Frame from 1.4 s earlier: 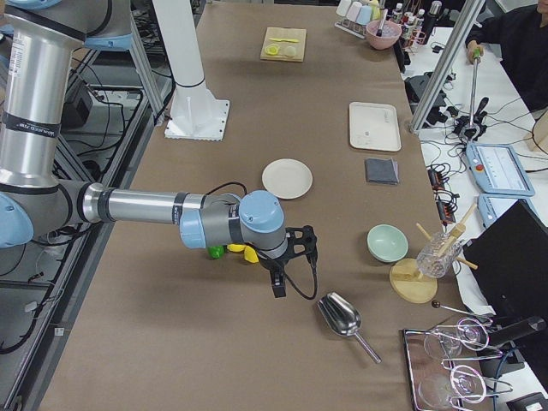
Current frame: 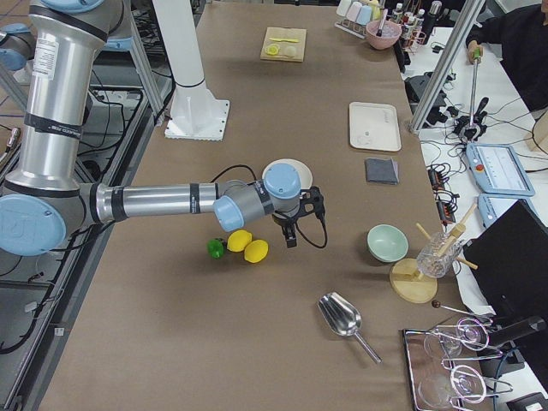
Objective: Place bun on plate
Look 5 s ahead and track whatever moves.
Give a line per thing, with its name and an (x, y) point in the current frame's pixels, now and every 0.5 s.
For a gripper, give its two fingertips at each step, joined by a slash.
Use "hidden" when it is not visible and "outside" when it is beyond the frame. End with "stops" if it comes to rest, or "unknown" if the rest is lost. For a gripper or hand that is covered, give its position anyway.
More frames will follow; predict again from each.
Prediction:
round cream plate: (287, 178) (287, 178) (287, 178) (287, 178) (290, 162) (296, 138) (295, 129) (290, 126) (285, 124) stops
left gripper: outside outside outside (297, 8)/(297, 4) (299, 12)/(299, 8) (301, 18)/(301, 14) (299, 29)/(299, 24) (295, 41)/(295, 35) (291, 53)/(291, 47) stops
right gripper: (292, 247)/(291, 241) (297, 212)/(296, 205) (295, 206)/(295, 199) (294, 205)/(293, 198) (294, 187)/(294, 181) (296, 160)/(296, 155) (294, 149)/(294, 144) (288, 146)/(288, 141) (283, 143)/(283, 138) (280, 142)/(280, 137) (278, 142)/(278, 137)

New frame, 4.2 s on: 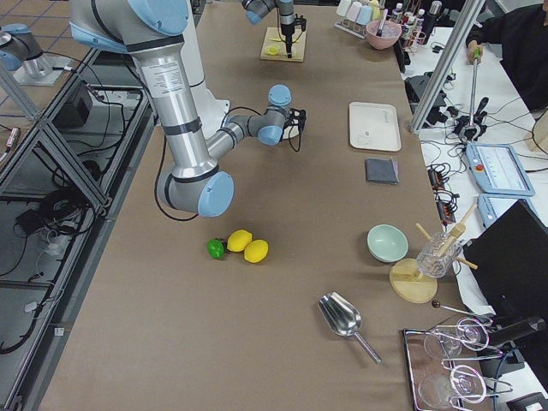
pale bun: (289, 51) (289, 51) (290, 53) (291, 63) (283, 85) (275, 107) (274, 116) (273, 122) stops
left gripper: (289, 58)/(289, 51) (289, 55)/(289, 49) (290, 55)/(290, 49) (291, 65)/(291, 59) (283, 88)/(283, 81) (275, 110)/(275, 104) (274, 119)/(274, 112) (275, 122)/(275, 115) (280, 112)/(280, 105) (285, 102)/(285, 95) (298, 64)/(298, 58)
right gripper: (281, 141)/(281, 137) (279, 142)/(279, 137) (282, 147)/(283, 141) (293, 163)/(294, 157) (296, 193)/(296, 187) (299, 223)/(299, 216) (296, 237)/(296, 230) (295, 246)/(295, 239) (295, 248)/(295, 241) (296, 250)/(296, 243) (301, 260)/(301, 253)

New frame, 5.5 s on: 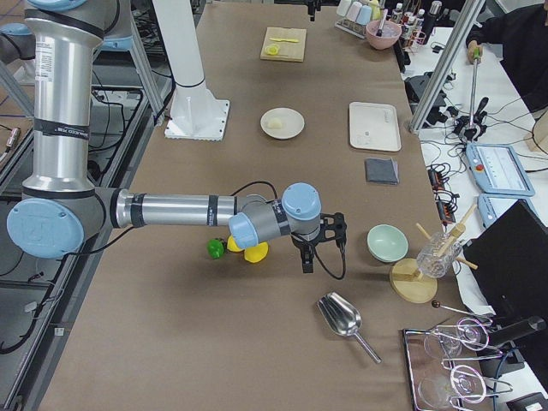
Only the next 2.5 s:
right gripper: (307, 273)/(307, 265) (314, 282)/(313, 274) (318, 287)/(317, 279) (317, 284)/(316, 276) (317, 281)/(316, 273) (319, 278)/(318, 271)

